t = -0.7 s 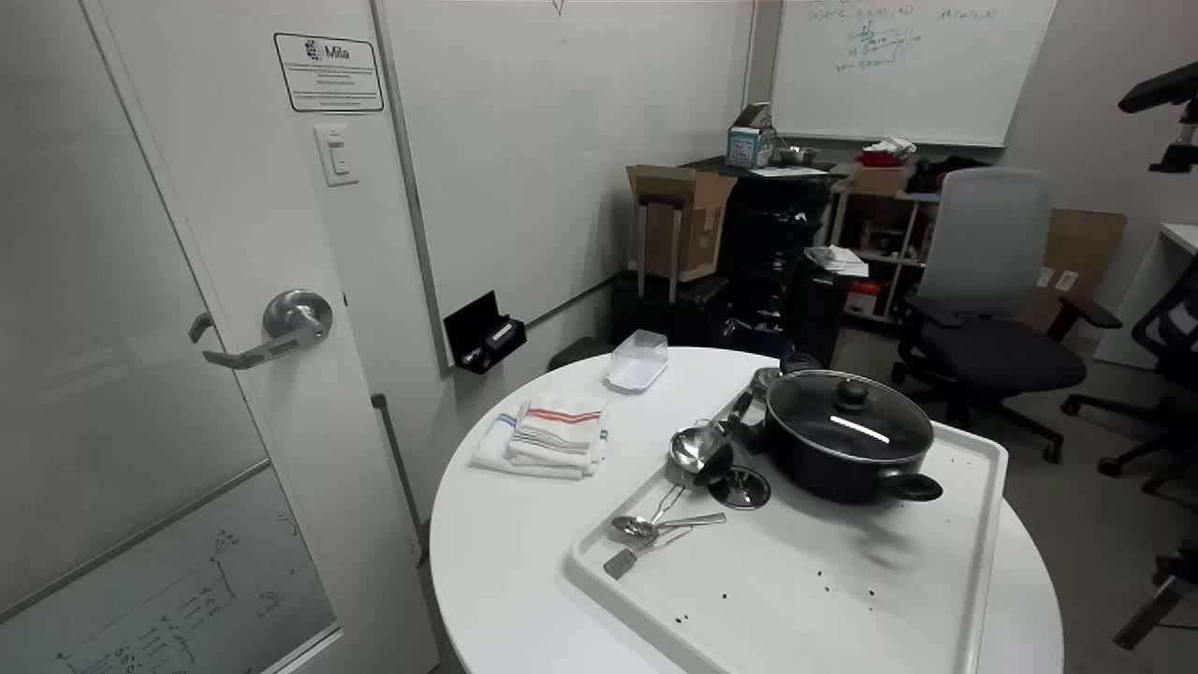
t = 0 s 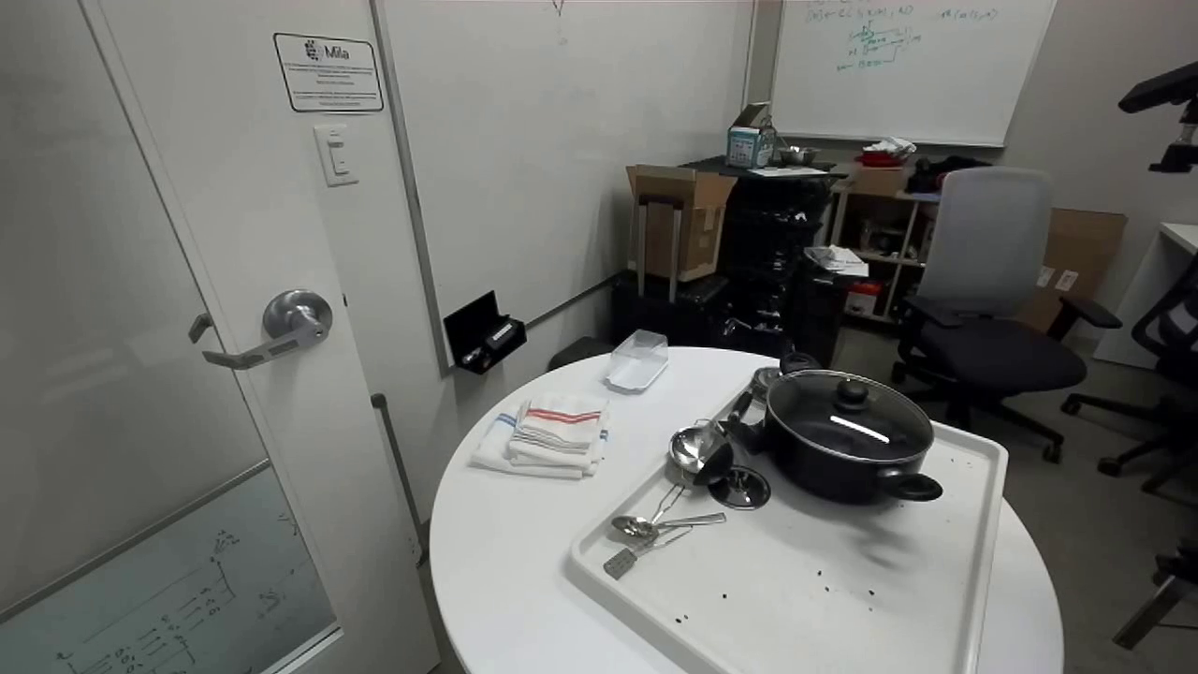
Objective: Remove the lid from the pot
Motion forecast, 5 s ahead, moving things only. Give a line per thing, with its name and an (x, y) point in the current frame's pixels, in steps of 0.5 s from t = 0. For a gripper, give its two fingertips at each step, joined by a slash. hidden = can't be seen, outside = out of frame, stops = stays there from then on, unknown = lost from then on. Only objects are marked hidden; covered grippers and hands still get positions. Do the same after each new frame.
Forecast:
gripper: outside outside (1161, 245)/(1156, 263) (1062, 266)/(1048, 287) (991, 286)/(972, 308) (925, 313)/(903, 334) (885, 341)/(861, 364) (872, 362)/(848, 385) (873, 377)/(849, 401) (868, 377)/(845, 401) (863, 388)/(847, 404)

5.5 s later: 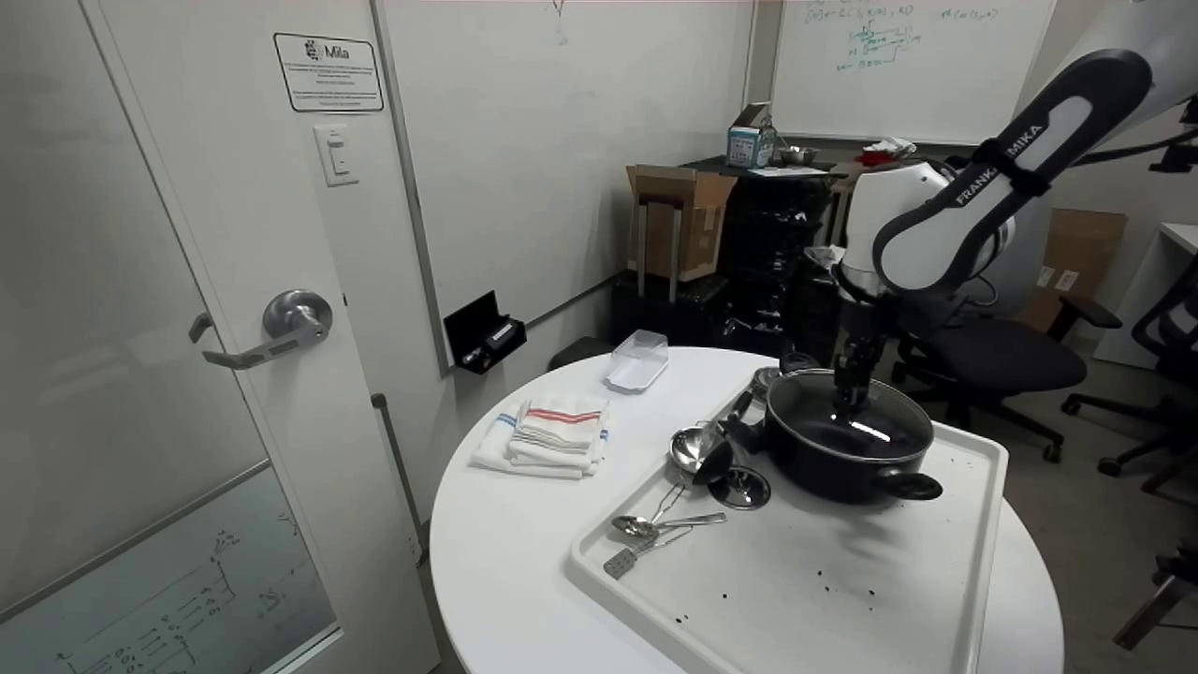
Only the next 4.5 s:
glass lid with black knob: (848, 414) (854, 406) (853, 408) (849, 413) (846, 424) (842, 476) (838, 524) (838, 551) (837, 578) (830, 580)
gripper: (860, 390)/(848, 403) (866, 384)/(853, 396) (872, 364)/(859, 376) (865, 359)/(855, 374) (851, 391)/(848, 414) (840, 434)/(841, 463) (840, 481)/(843, 514) (843, 516)/(847, 550) (836, 536)/(842, 570) (830, 537)/(837, 569)

